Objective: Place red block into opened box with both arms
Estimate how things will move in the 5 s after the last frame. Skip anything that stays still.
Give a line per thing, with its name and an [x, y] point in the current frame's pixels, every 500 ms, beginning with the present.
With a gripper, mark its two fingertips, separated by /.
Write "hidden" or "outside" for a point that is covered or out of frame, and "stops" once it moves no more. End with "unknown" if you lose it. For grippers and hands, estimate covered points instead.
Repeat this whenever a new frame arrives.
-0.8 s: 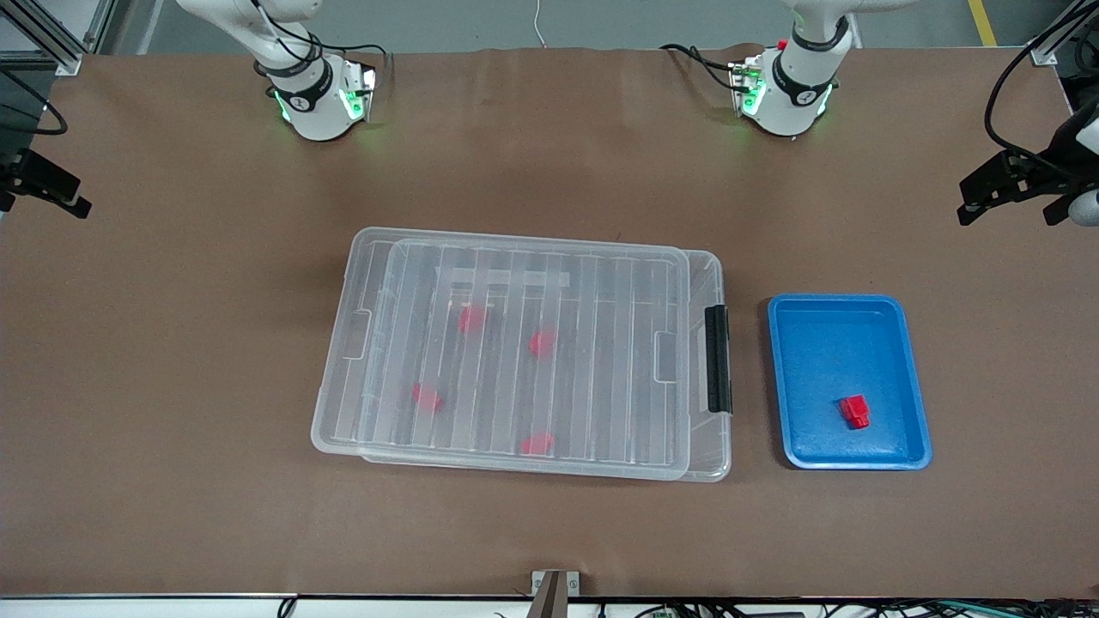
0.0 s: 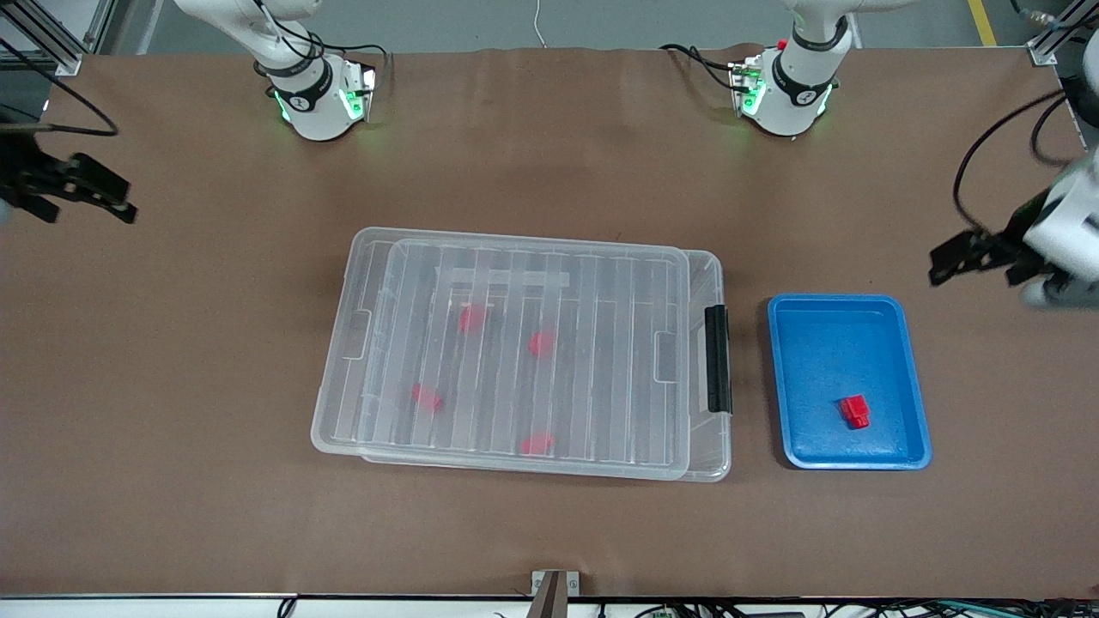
red block: [855, 412] [855, 412] [855, 412] [858, 415] [865, 422] hidden [651, 343] [642, 355] [631, 371] stops
clear ribbed plastic lid: [510, 352] [510, 352] [510, 352] [501, 352] [476, 352] [429, 348] [405, 347] stops
robot's left gripper: [933, 282]/[1003, 281] [857, 378]/[909, 372] [851, 404]/[895, 395] [838, 413]/[870, 406] [849, 420]/[866, 417] [793, 383]/[813, 379] [653, 330]/[673, 327] [633, 354]/[651, 356] [621, 360]/[638, 362] [618, 370]/[635, 371] [613, 379]/[657, 382]
robot's right gripper: [60, 218]/[132, 218] [252, 309]/[312, 306] [310, 341]/[363, 336] [305, 345]/[357, 342] [270, 347]/[322, 347] [209, 339]/[263, 340] [183, 338]/[236, 339] [109, 327]/[174, 331] [25, 198]/[97, 205] stops

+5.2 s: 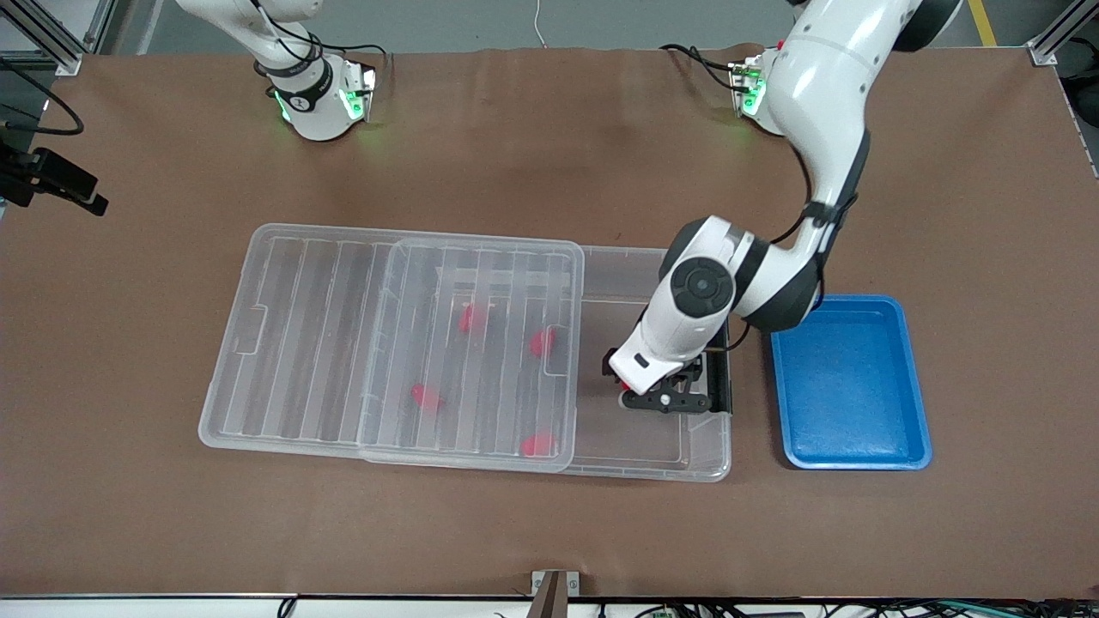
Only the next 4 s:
clear ribbed plastic lid: [402, 347] [402, 347] [402, 347] [409, 348] [450, 350] [494, 352] [503, 353] stops
robot's left gripper: [616, 377]/[667, 380] [699, 365]/[761, 363] [863, 333]/[936, 324] [943, 275]/[1022, 269] [925, 215]/[1001, 215] [924, 194]/[998, 194] stops
robot's right gripper: [33, 201]/[102, 208] [85, 248]/[113, 245] [181, 324]/[181, 324] [227, 331]/[227, 331] [282, 332]/[282, 332] [319, 332]/[319, 332] [331, 335]/[331, 335] [264, 350]/[291, 347] [70, 272]/[137, 279]

